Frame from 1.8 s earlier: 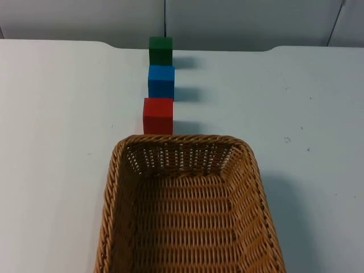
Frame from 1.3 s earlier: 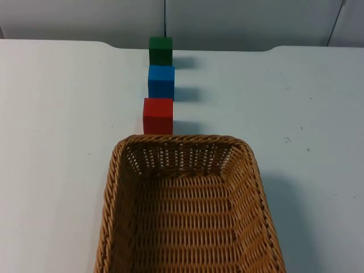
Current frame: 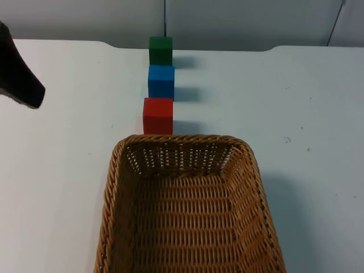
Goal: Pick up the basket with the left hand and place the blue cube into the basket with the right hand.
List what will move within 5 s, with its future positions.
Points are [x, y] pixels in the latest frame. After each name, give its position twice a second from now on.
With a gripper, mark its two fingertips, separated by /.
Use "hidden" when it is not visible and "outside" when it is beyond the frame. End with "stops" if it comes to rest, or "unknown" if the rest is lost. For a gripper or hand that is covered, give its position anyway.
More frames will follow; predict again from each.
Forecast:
brown wicker basket: [185, 213] [185, 213] [185, 213] [185, 213] [185, 213] [185, 213] [184, 215] [183, 217] [185, 199] [86, 179] [52, 170]
robot's left gripper: outside/[32, 104] [48, 172]/[99, 169] [67, 192]/[117, 186] [68, 225]/[119, 213] [82, 243]/[136, 238] [82, 242]/[137, 236] [89, 241]/[129, 237] [111, 238]/[119, 236] [115, 205]/[122, 203] [12, 174]/[19, 170] outside

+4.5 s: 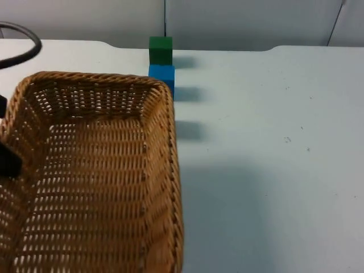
brown wicker basket: [86, 179] [52, 170] [36, 163] [44, 160] [45, 157] stops
robot's left gripper: [12, 174]/[19, 170] outside outside outside outside stops
robot's right gripper: outside outside outside outside outside outside/[223, 1] [139, 28]/[187, 36] [143, 64]/[186, 73] [143, 63]/[183, 74] [146, 72]/[186, 79] [146, 77]/[183, 83]

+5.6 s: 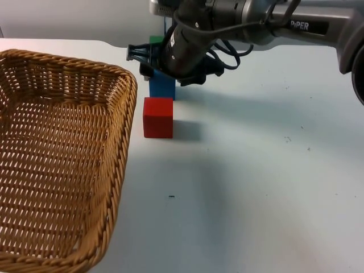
brown wicker basket: [44, 155] [44, 155] [43, 154] [44, 153] [44, 152] [44, 151] [44, 150] [44, 152] [43, 157] [41, 163] [35, 170]
blue cube: [162, 82] [168, 82] hidden hidden hidden [87, 91] [78, 102] [68, 115] [67, 122] [66, 129] [61, 139]
robot's right gripper: [150, 79]/[178, 83] [155, 79]/[179, 82] outside outside outside [103, 63]/[136, 51] [65, 112]/[97, 100] [43, 113]/[76, 102] [33, 105]/[80, 90] [73, 18]/outside [192, 22]/outside

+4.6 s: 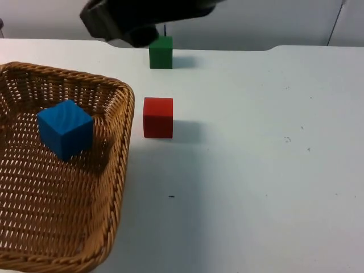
brown wicker basket: [41, 164] [33, 172] [25, 171] stops
blue cube: [65, 130] [60, 141] [49, 140] stops
robot's right gripper: [89, 24]/outside [219, 20]/outside outside outside outside outside outside outside outside outside outside

